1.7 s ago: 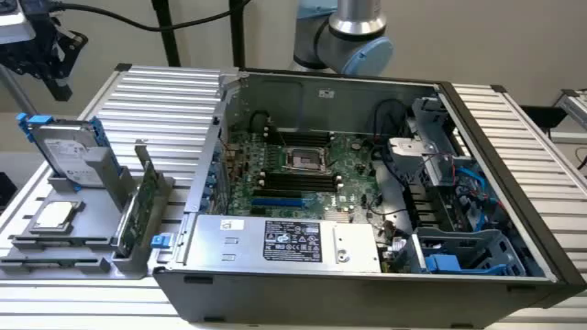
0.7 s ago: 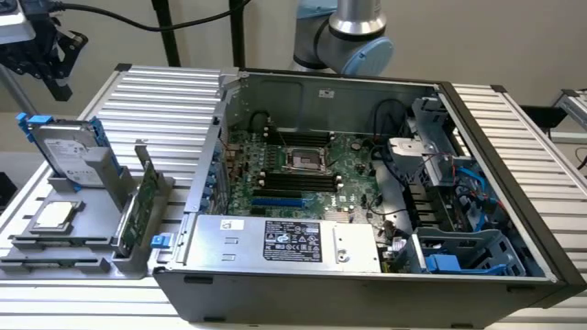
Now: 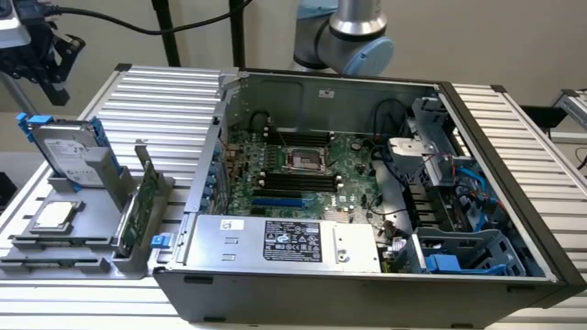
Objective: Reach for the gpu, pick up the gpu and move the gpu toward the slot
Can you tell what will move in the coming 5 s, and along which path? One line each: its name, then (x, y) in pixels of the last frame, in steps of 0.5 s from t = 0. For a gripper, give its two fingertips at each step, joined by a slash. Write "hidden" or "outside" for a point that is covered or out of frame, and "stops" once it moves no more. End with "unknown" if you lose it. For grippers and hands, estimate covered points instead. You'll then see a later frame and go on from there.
black two-finger gripper: (57, 104)/(64, 103) (55, 114)/(62, 114) (57, 125)/(65, 124) (68, 134)/(75, 133) (77, 145)/(84, 144) (86, 156)/(94, 155) (95, 167)/(103, 166) (97, 167)/(105, 166) (97, 167)/(105, 166) (97, 167)/(105, 166) (92, 166)/(110, 166)

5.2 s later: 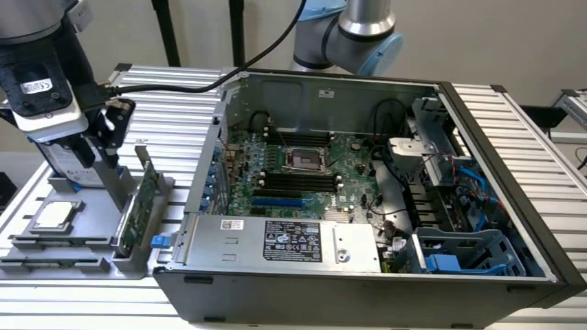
black two-finger gripper: (88, 166)/(113, 166) (85, 165)/(116, 165) (83, 165)/(118, 165) (83, 165)/(118, 165) (84, 168)/(120, 168) (87, 172)/(123, 172) (90, 177)/(125, 177) (93, 182)/(128, 181) (95, 186)/(130, 185) (99, 190)/(132, 189) (102, 194)/(135, 193)

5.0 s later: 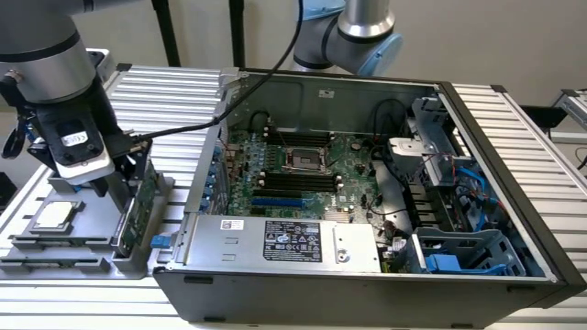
black two-finger gripper: (102, 194)/(135, 193) (105, 198)/(137, 197) (108, 202)/(140, 201) (110, 204)/(142, 203) (113, 206)/(145, 205) (116, 208)/(147, 207) (116, 208)/(147, 207) (116, 207)/(148, 206) (116, 208)/(148, 207) (119, 209)/(145, 208) (122, 210)/(142, 209)

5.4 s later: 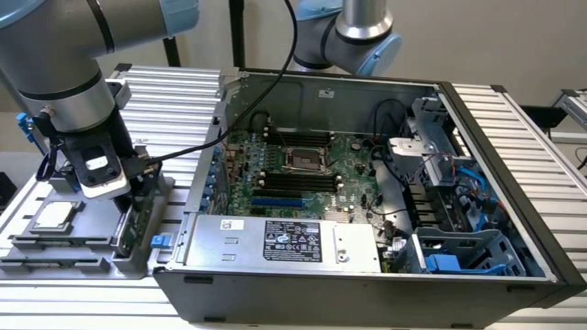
green graphics card: (138, 205) (137, 204) (135, 204) (134, 203) (133, 202) (131, 196) (130, 189) (136, 180) (141, 171) (146, 163) (151, 154)
black two-finger gripper: (125, 211)/(139, 210) (123, 209)/(138, 208) (122, 207)/(137, 206) (120, 205)/(135, 204) (119, 203)/(134, 202) (116, 198)/(133, 197) (116, 191)/(132, 189) (122, 179)/(139, 177) (129, 166)/(146, 165) (135, 154)/(152, 153) (142, 142)/(159, 141)

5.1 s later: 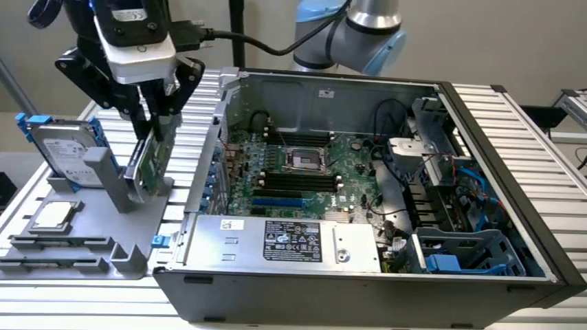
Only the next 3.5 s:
green graphics card: (152, 152) (168, 148) (184, 143) (200, 138) (223, 140) (246, 140) (268, 139) (290, 137)
black two-finger gripper: (143, 139)/(160, 138) (161, 133)/(179, 133) (179, 127)/(198, 128) (197, 121)/(216, 123) (218, 123)/(237, 125) (241, 124)/(258, 125) (262, 124)/(279, 125) (282, 122)/(299, 123)

